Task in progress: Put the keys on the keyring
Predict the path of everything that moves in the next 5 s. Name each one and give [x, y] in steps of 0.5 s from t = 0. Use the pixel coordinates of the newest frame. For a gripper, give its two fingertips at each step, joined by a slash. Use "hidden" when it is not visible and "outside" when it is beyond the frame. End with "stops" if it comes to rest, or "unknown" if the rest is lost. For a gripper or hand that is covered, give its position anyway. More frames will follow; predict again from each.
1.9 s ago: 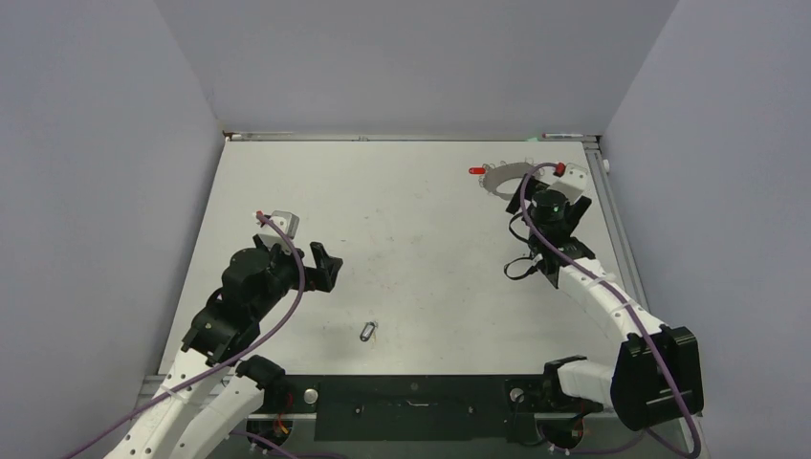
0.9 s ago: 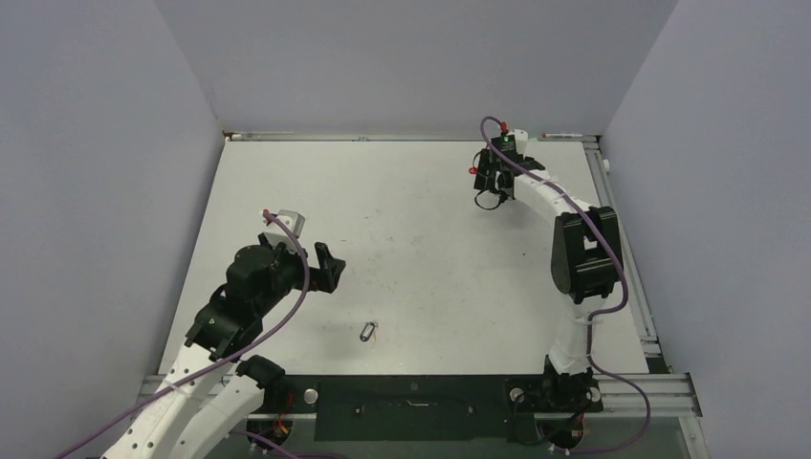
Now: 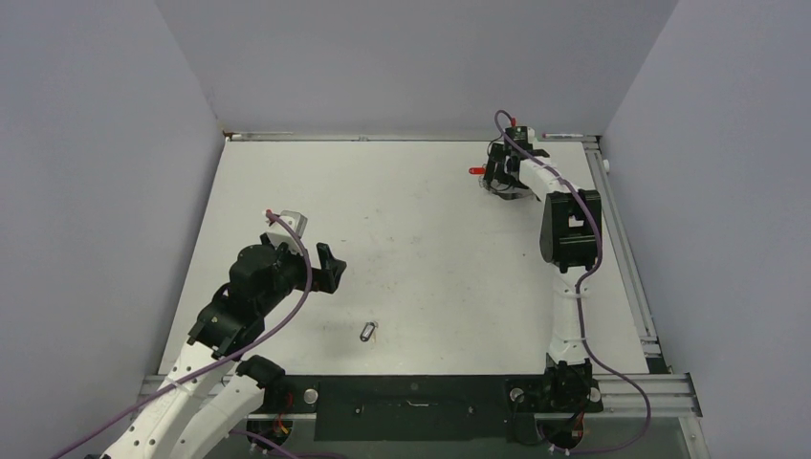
large metal keyring with tagged keys: [509, 180] [509, 180] [507, 201] [476, 251] [458, 283] [455, 290] [455, 290] [455, 290] [455, 290] [454, 290] [446, 300]
robot's right gripper: [490, 181]/[514, 186] [488, 187]/[510, 191] [473, 220]/[495, 222] [439, 269]/[461, 266] [414, 320]/[436, 310] [417, 303]/[439, 286] [419, 323]/[435, 305] [424, 326]/[431, 314] [425, 322]/[430, 311] [424, 319]/[427, 313] [424, 319]/[425, 316]

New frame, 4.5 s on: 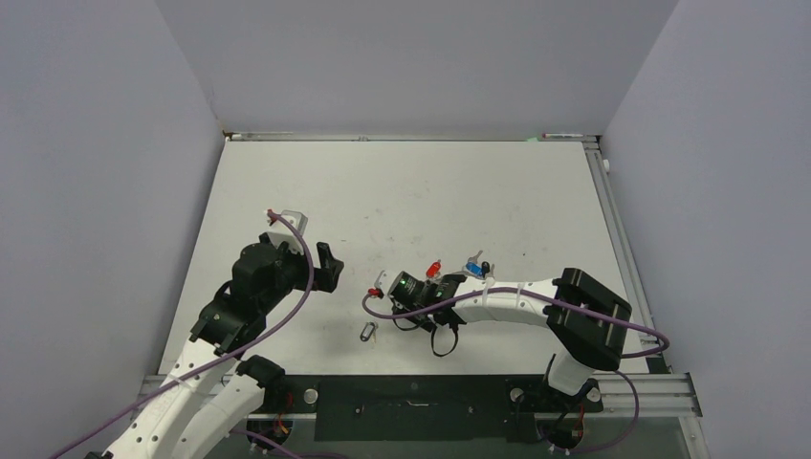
large metal keyring with tagged keys: [454, 290] [446, 301] [437, 311] [428, 325] [407, 343] [386, 350] [377, 344] [384, 335] stops
robot's left gripper: [304, 255]/[342, 263] [302, 255]/[341, 263] [296, 251]/[335, 257] [319, 248]/[351, 268] [352, 276]/[359, 315] [362, 296]/[359, 331] [365, 303]/[362, 332] [359, 273]/[362, 305] [366, 291]/[366, 309] [360, 288]/[361, 323] [362, 277]/[364, 331]
robot's right gripper: [424, 319]/[427, 313] [423, 319]/[425, 315] [411, 310]/[413, 307] [404, 313]/[405, 310] [393, 328]/[394, 324] [385, 338]/[384, 334] [374, 328]/[372, 323] [378, 303]/[378, 299] [386, 301]/[386, 296] [385, 299]/[384, 294] [384, 312]/[384, 307]

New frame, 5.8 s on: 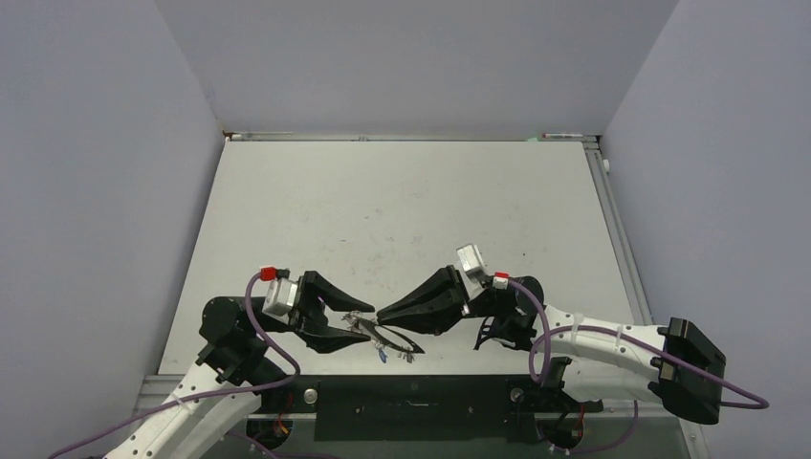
large metal keyring with tagged keys: [383, 336] [382, 338] [380, 341] [376, 353] [376, 354] [372, 352] [370, 349] [375, 339] [376, 333] [379, 327] [380, 322]
robot's left gripper: [374, 308]/[371, 334] [372, 321]/[371, 327] [369, 329]/[367, 335] [366, 340]/[364, 346] [365, 342]/[364, 348] [366, 342]/[364, 348] [369, 309]/[362, 353] [366, 302]/[364, 339] [365, 305]/[365, 321] [365, 309]/[365, 313] [363, 302]/[363, 306]
robot's right gripper: [379, 318]/[378, 313] [376, 318]/[374, 313] [374, 325]/[372, 320] [367, 340]/[364, 335] [369, 347]/[366, 343] [355, 343]/[351, 339] [361, 336]/[358, 331] [360, 320]/[358, 315] [360, 313]/[358, 308] [358, 308]/[357, 303] [368, 302]/[363, 273]

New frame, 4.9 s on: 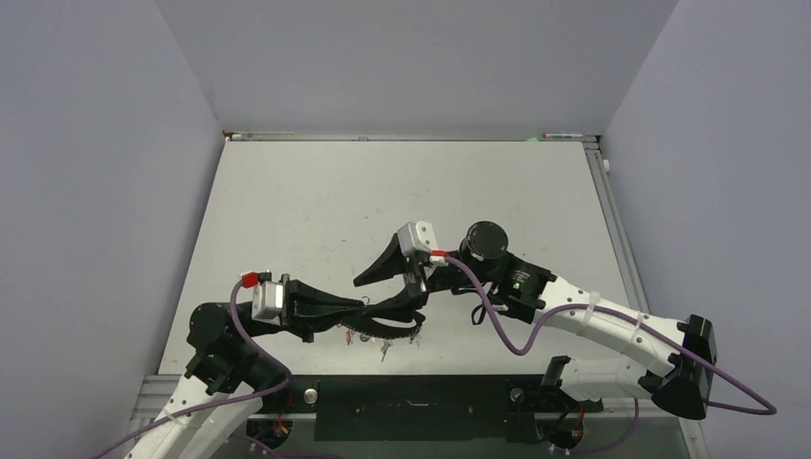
robot's left gripper: [363, 302]/[363, 306] [362, 304]/[362, 307] [362, 305]/[362, 309] [363, 308]/[363, 312] [363, 308]/[363, 312] [360, 287]/[364, 319] [370, 286]/[373, 305] [376, 295]/[378, 304] [377, 293]/[379, 306] [378, 300]/[379, 303] [363, 300]/[364, 303]
robot's right gripper: [360, 311]/[354, 282] [381, 305]/[375, 283] [377, 308]/[371, 293] [369, 308]/[365, 295] [366, 309]/[364, 304] [371, 297]/[370, 293] [378, 301]/[377, 297] [380, 300]/[380, 295] [380, 302]/[380, 297] [379, 304]/[379, 299] [380, 306]/[385, 265]

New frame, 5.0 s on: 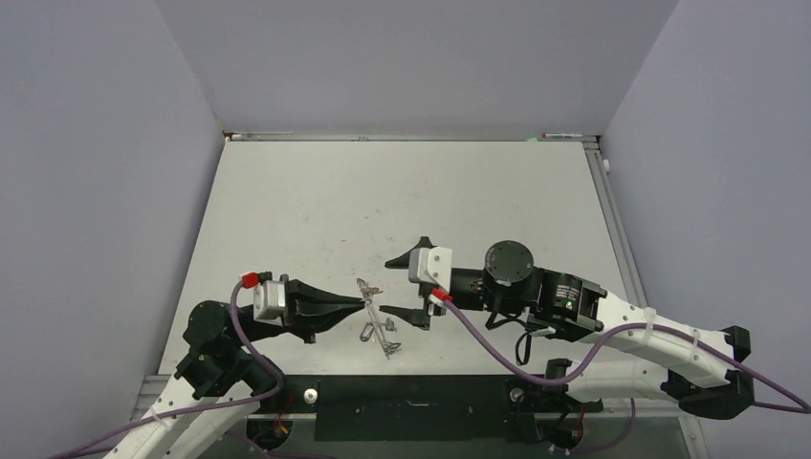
large metal keyring with tagged keys: [376, 318] [368, 327] [359, 338] [365, 328] [359, 329] [361, 309] [372, 294] [378, 286] [367, 281] stops
robot's left gripper: [364, 299]/[364, 303] [359, 306]/[358, 310] [354, 307]/[354, 311] [355, 307]/[355, 311] [355, 293]/[355, 320] [326, 264]/[341, 314] [351, 264]/[367, 297] [358, 263]/[374, 292] [356, 262]/[373, 294] [361, 265]/[371, 282] [362, 270]/[363, 273]
robot's right gripper: [380, 307]/[384, 266] [370, 316]/[370, 291] [364, 316]/[363, 297] [359, 316]/[358, 302] [357, 308]/[357, 303] [362, 289]/[363, 284] [366, 269]/[368, 265] [371, 259]/[373, 256] stops

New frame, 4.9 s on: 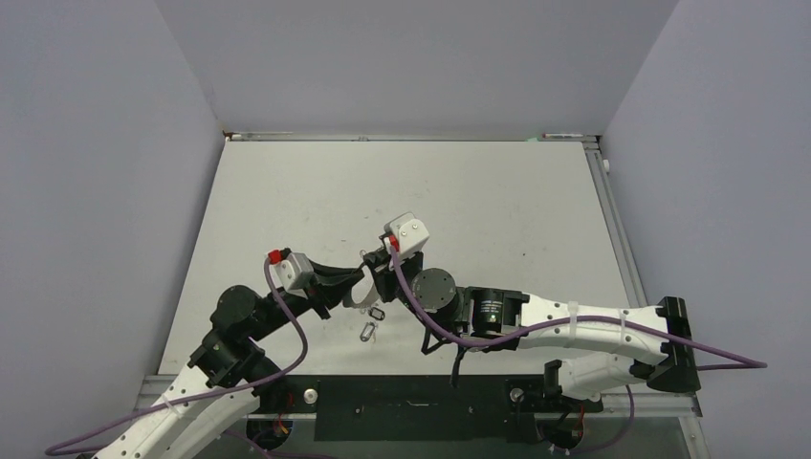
large metal keyring with tagged keys: [365, 284] [357, 288] [375, 292] [382, 311] [375, 324] [368, 326] [371, 316] [366, 298] [366, 277] stops
robot's left gripper: [362, 269]/[364, 272] [358, 271]/[359, 273] [350, 267]/[364, 292] [344, 280]/[351, 306] [361, 295]/[360, 312] [363, 297]/[362, 309] [361, 296]/[361, 299] [359, 265]/[360, 267] [359, 254]/[361, 255] stops
robot's right gripper: [366, 255]/[370, 253] [366, 258]/[370, 256] [366, 264]/[369, 261] [379, 288]/[382, 284] [378, 300]/[379, 295] [366, 305]/[368, 300] [363, 306]/[366, 295] [386, 297]/[408, 259] [363, 306]/[384, 271] [369, 276]/[372, 273] [370, 274]/[372, 271]

